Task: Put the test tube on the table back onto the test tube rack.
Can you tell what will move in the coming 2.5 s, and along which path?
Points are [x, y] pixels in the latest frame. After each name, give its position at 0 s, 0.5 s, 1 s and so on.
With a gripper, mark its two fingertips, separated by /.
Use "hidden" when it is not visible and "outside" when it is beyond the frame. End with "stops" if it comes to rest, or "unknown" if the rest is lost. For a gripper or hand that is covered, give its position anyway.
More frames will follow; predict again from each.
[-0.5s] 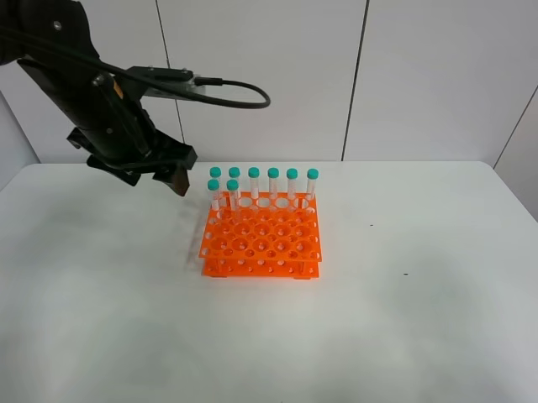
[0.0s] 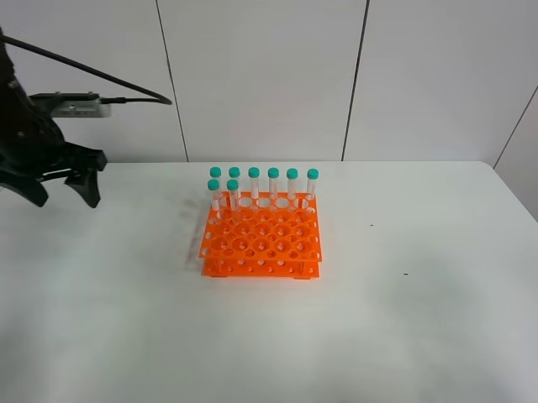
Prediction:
black robot gripper: [41, 206]/[93, 207] [13, 241]/[36, 242] outside outside outside outside

